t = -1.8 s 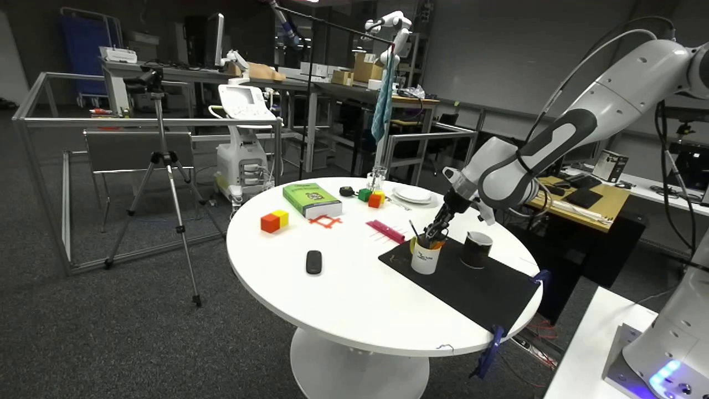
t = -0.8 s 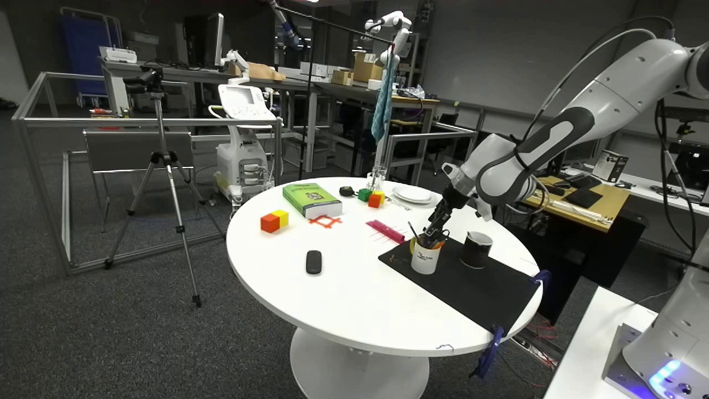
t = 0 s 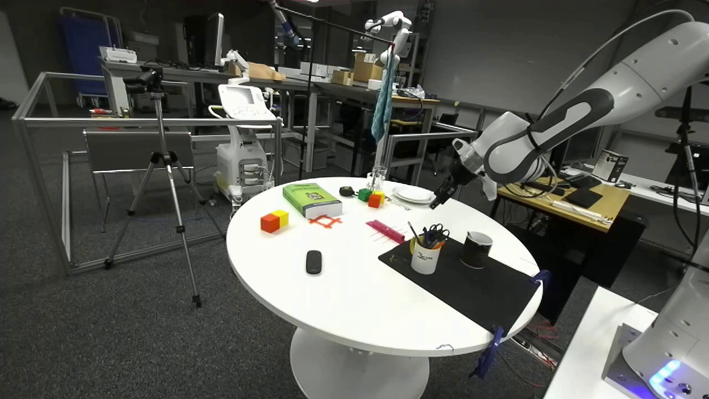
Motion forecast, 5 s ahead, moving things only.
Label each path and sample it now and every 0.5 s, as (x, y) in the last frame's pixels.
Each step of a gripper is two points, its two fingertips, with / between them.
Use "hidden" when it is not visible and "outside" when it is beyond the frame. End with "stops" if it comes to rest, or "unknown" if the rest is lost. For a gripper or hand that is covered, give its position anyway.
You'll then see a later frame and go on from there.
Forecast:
gripper: (435, 195)/(430, 207) (449, 188)/(444, 200) (458, 190)/(455, 204) (467, 204)/(466, 218) (474, 211)/(474, 225) (473, 214)/(474, 228) (467, 220)/(468, 234) (464, 219)/(466, 234) (465, 217)/(467, 231) stops

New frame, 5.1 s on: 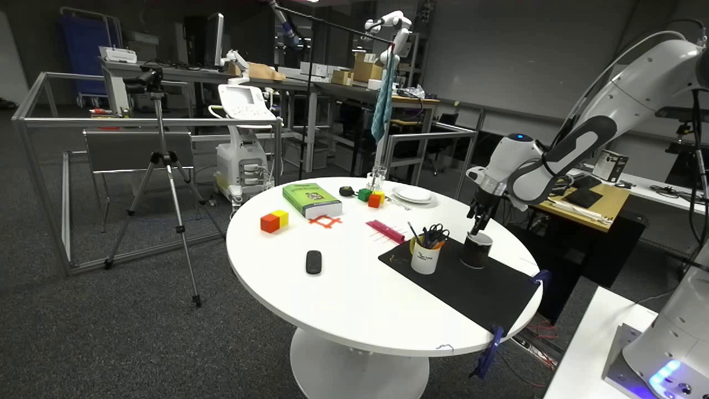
dark blue pen: (473, 247) (473, 247) (473, 247) (472, 246) (471, 237) (466, 222) (462, 209) (451, 206) (434, 204) (427, 207) (426, 213)
gripper: (468, 218)/(472, 234) (469, 225)/(472, 237) (468, 233)/(469, 235) (466, 232)/(467, 235) (463, 223)/(463, 226) (459, 210)/(460, 212) (457, 196)/(457, 199) (449, 193)/(448, 194) (432, 187)/(432, 188) (419, 196)/(418, 197) (419, 202)/(418, 203)

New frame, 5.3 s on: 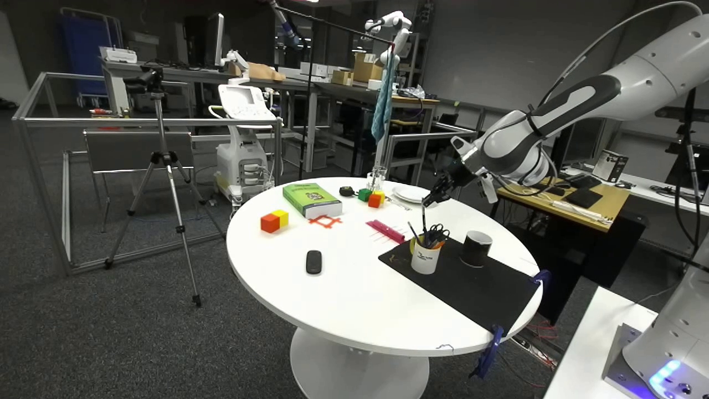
dark blue pen: (424, 217) (428, 224) (428, 236) (427, 242) stops
gripper: (423, 203)/(423, 205) (430, 210)/(429, 212) (433, 224)/(433, 225) (435, 237)/(436, 242) (436, 228)/(437, 240) (436, 223)/(437, 236) (438, 222)/(438, 235) (437, 222)/(438, 234) (435, 220)/(435, 232) (432, 221)/(432, 233) (429, 220)/(429, 232)

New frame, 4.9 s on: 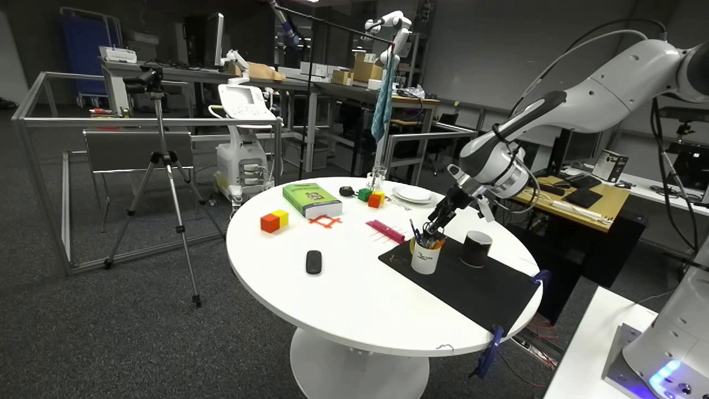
gripper: (430, 220)/(429, 232) (427, 220)/(427, 232) (427, 219)/(425, 232) (428, 221)/(425, 233) (428, 222)/(425, 235) (426, 224)/(424, 237) (430, 229)/(427, 242) (431, 231)/(427, 243) (428, 229)/(422, 241) (427, 230)/(423, 242) (427, 237)/(425, 242)

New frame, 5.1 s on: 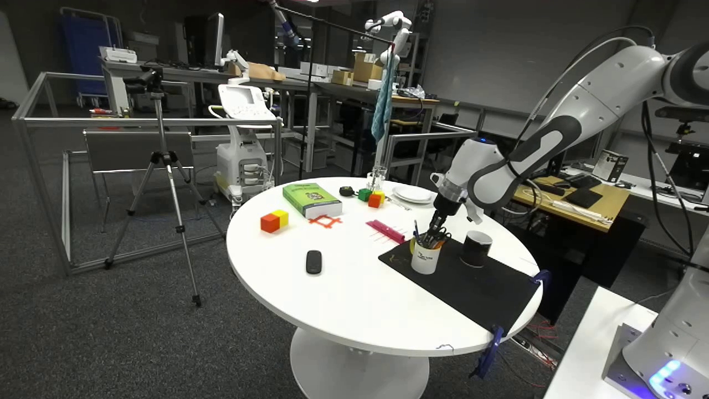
black-handled scissors: (431, 239) (432, 241) (432, 237) (433, 225) (438, 209) (446, 197) (462, 192) (474, 190) (486, 194) (492, 204) (491, 209)
gripper: (426, 238)/(425, 242) (426, 239)/(426, 241) (426, 235)/(426, 236) (431, 221)/(430, 222) (435, 202)/(435, 203) (444, 193)/(443, 194) (461, 187)/(461, 188) (472, 186)/(472, 187) (484, 191)/(483, 192) (491, 199)/(491, 200) (492, 205)/(492, 205)

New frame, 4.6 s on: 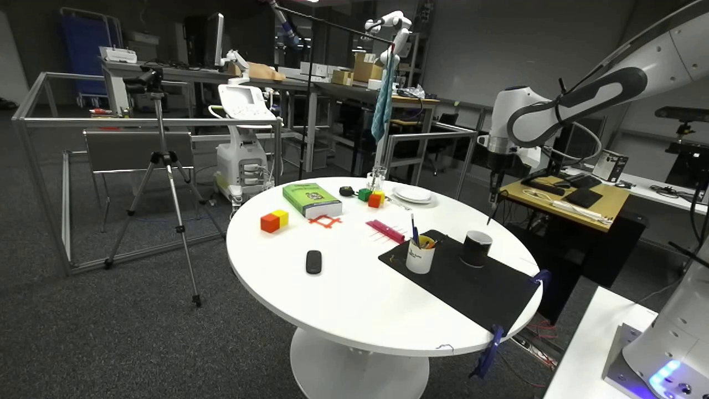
black-handled scissors: (493, 206) (490, 210) (487, 214) (484, 218) (483, 225) (483, 236) stops
gripper: (492, 201)/(492, 202) (491, 205)/(491, 206) (486, 209)/(486, 210) (482, 214)/(483, 215) (480, 222)/(481, 223) (480, 230)/(480, 232) (478, 228)/(483, 237) (475, 222)/(482, 235) (466, 215)/(474, 229) (452, 210)/(461, 225) (450, 211)/(460, 227)

